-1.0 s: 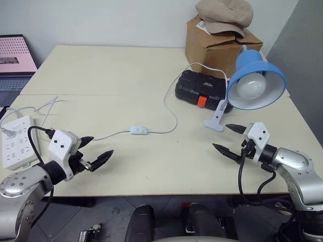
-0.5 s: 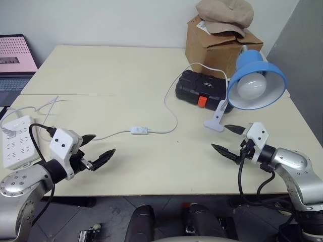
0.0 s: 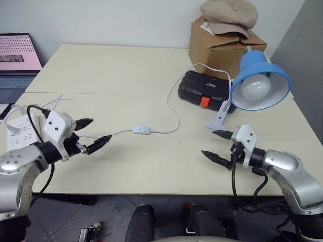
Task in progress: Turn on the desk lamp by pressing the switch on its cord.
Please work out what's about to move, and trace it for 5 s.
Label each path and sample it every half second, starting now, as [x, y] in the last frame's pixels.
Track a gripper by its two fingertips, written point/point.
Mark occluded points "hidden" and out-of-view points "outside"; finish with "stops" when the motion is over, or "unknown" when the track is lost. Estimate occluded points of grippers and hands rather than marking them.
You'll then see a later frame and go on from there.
white inline cord switch: [141, 130] [143, 130] [141, 130] [153, 126] [165, 122] [174, 119] [173, 120] [173, 120] [173, 120] [171, 120] [164, 119]
left gripper: [94, 119]/[112, 135] [122, 116]/[130, 134] [136, 124]/[140, 143] [148, 122]/[152, 137] [159, 121]/[164, 130] [168, 120]/[174, 127] [168, 121]/[173, 127] [167, 122]/[172, 128] [167, 122]/[172, 128] [165, 121]/[170, 128] [157, 120]/[162, 128]
right gripper: [212, 132]/[201, 150] [202, 133]/[189, 151] [198, 136]/[185, 155] [188, 135]/[179, 148] [178, 135]/[173, 141] [169, 130]/[167, 131] [169, 122]/[167, 124] [168, 116]/[166, 118] [169, 119]/[168, 120] [169, 120]/[168, 121] [172, 123]/[169, 127]

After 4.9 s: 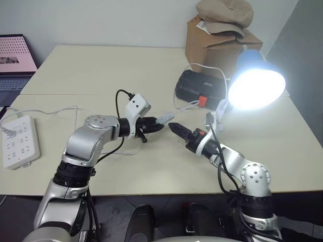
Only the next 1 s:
white inline cord switch: [165, 118] [160, 124] [154, 129]
left gripper: [159, 119]/[165, 126] [146, 122]/[152, 134] [132, 124]/[140, 142]
right gripper: [170, 123]/[168, 124] [180, 126]/[174, 137] [191, 130]/[180, 150]

